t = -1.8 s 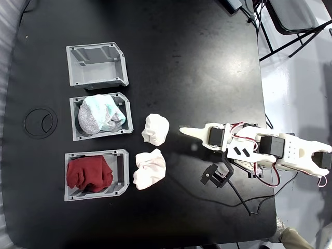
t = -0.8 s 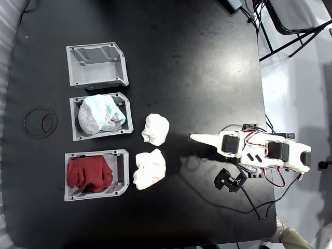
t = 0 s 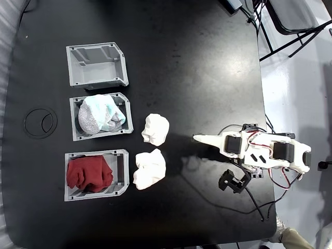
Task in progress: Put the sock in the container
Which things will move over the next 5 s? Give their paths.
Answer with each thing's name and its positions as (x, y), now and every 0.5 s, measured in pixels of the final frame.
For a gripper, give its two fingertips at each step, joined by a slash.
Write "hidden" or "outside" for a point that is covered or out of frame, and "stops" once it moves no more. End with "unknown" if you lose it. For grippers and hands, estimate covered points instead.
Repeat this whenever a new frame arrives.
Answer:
gripper: (194, 136)/(194, 136) (203, 137)/(203, 138) (193, 135)/(193, 135) (180, 152)/(179, 152) (162, 157)/(162, 157) (146, 158)/(146, 159) (148, 170)/(148, 170) (148, 177)/(148, 177) (148, 172)/(148, 172) (146, 173)/(142, 176) (146, 173)/(131, 185)

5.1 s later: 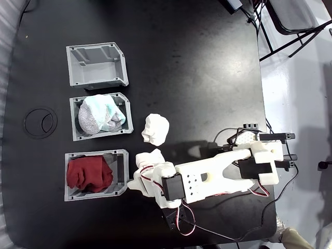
crumpled white sock: (150, 170) (150, 170) (150, 170) (157, 167) (159, 166) (149, 153) (150, 120) (143, 90) (133, 62) (113, 40) (96, 33)
gripper: (146, 173)/(131, 185) (151, 170)/(137, 180) (151, 169)/(137, 180) (152, 169)/(148, 172) (152, 169)/(151, 170) (142, 160)/(141, 161) (144, 124)/(143, 124) (149, 77)/(148, 77) (140, 55)/(139, 55) (114, 38)/(113, 38) (98, 33)/(98, 33)

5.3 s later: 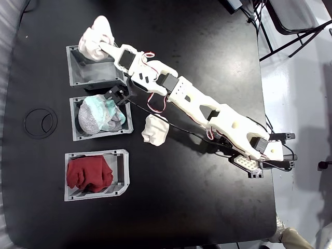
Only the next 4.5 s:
crumpled white sock: (96, 39) (104, 58) (107, 65) stops
gripper: (101, 41)/(101, 41) (102, 45)/(95, 43) (100, 48)/(91, 45) (119, 68)/(118, 68) (132, 115)/(132, 115) (170, 137)/(170, 137) (217, 142)/(217, 142) (210, 141)/(210, 141) (191, 135)/(191, 135) (193, 135)/(193, 135)

